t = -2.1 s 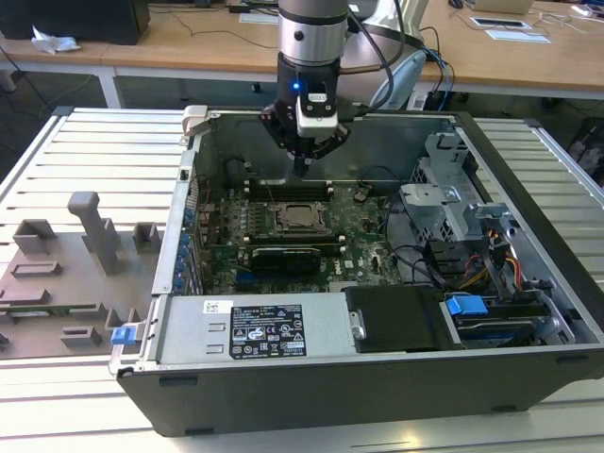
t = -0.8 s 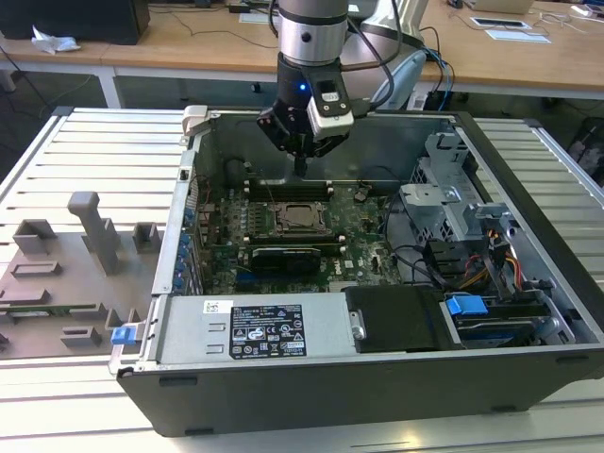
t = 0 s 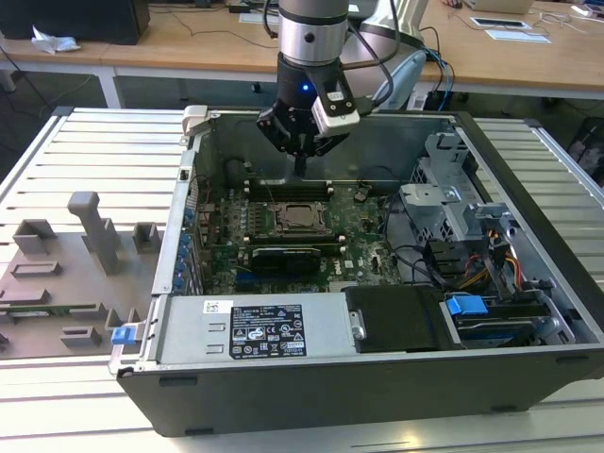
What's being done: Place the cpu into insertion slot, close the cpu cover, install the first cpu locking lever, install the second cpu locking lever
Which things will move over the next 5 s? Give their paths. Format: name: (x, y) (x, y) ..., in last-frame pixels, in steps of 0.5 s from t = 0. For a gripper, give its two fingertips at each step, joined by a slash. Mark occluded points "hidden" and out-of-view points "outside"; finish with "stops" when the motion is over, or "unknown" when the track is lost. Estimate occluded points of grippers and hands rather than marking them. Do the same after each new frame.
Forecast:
gripper: (300, 175)/(299, 175) (300, 175)/(299, 175) (300, 175)/(299, 175) (299, 175)/(299, 175) (299, 175)/(299, 175) (299, 175)/(299, 175) (297, 175)/(297, 175) (289, 175)/(289, 175) (278, 175)/(277, 175) stops

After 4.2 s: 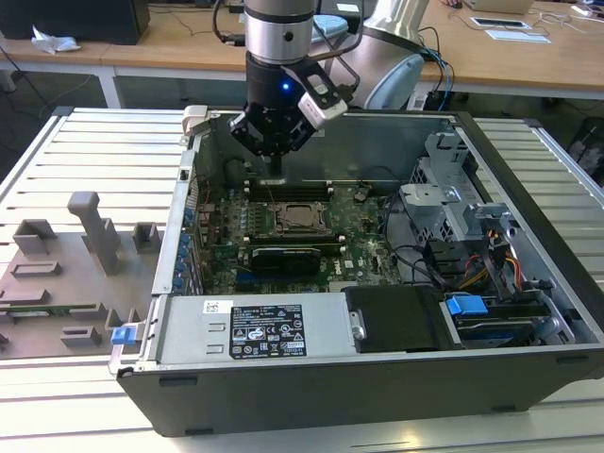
first metal CPU locking lever: (271, 194) (271, 194) (271, 194) (271, 194) (271, 194) (272, 193) (273, 193) (280, 193) (288, 195) (293, 195) (293, 195)
gripper: (275, 174)/(274, 174) (274, 175)/(274, 175) (274, 180)/(274, 180) (264, 181)/(263, 181) (256, 180)/(256, 181) (258, 179)/(258, 179) (265, 180)/(265, 180) (271, 180)/(271, 180) (280, 181)/(280, 181) (285, 181)/(285, 181) (286, 180)/(285, 180)

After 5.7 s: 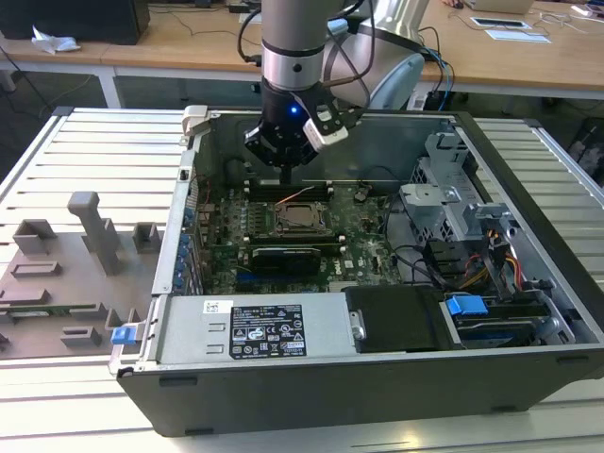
gripper: (285, 183)/(285, 183) (285, 186)/(285, 186) (285, 188)/(285, 188) (285, 191)/(284, 191) (285, 194)/(284, 194) (285, 195)/(284, 195) (286, 196)/(286, 196) (292, 196)/(292, 196) (298, 196)/(298, 196) (302, 198)/(302, 198) (304, 200)/(303, 200)

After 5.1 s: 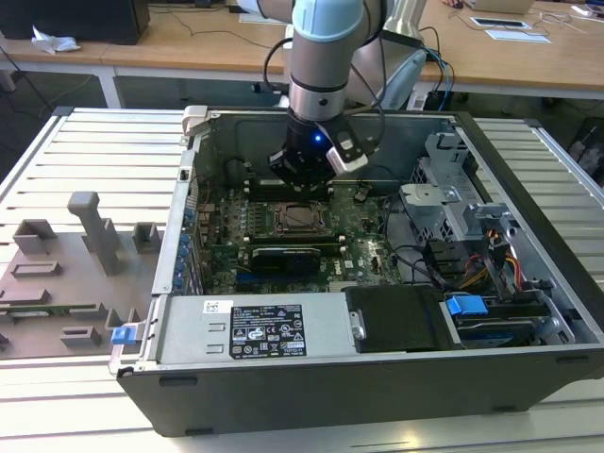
gripper: (304, 200)/(304, 200) (305, 201)/(304, 201) (306, 202)/(306, 202) (307, 202)/(307, 202) (308, 209)/(307, 209) (308, 209)/(308, 209) (309, 204)/(308, 204) (309, 198)/(309, 198) (310, 192)/(310, 193) (311, 188)/(310, 188) (311, 185)/(311, 185)

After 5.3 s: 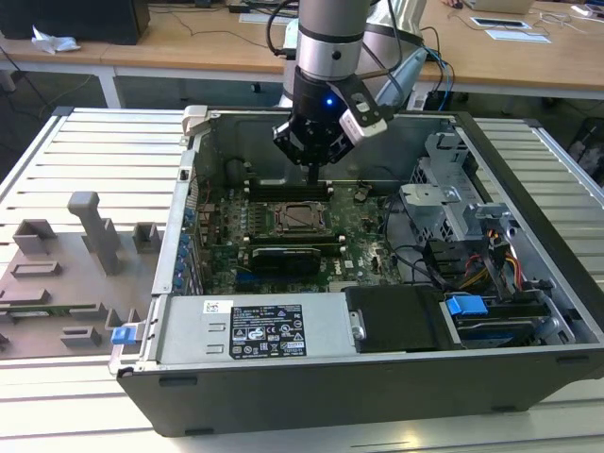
gripper: (311, 183)/(311, 183) (312, 180)/(311, 180) (312, 176)/(312, 176) (312, 175)/(312, 175) (312, 175)/(312, 175) (312, 176)/(312, 176) (313, 180)/(313, 180) (314, 185)/(313, 185) (314, 188)/(314, 188) (315, 193)/(314, 193) (315, 196)/(315, 196)

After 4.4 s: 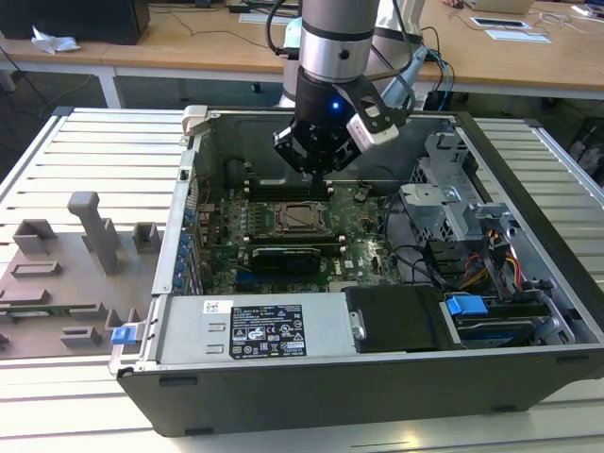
second metal CPU locking lever: (302, 222) (302, 222) (302, 222) (302, 222) (302, 222) (302, 222) (301, 225) (300, 229) stops
gripper: (315, 192)/(314, 192) (315, 195)/(315, 195) (315, 200)/(315, 200) (312, 211)/(311, 211) (305, 215)/(304, 215) (300, 217)/(299, 217) (296, 219)/(296, 219) (288, 228)/(288, 228) (286, 232)/(286, 232) (277, 232)/(277, 232) (272, 232)/(272, 232)

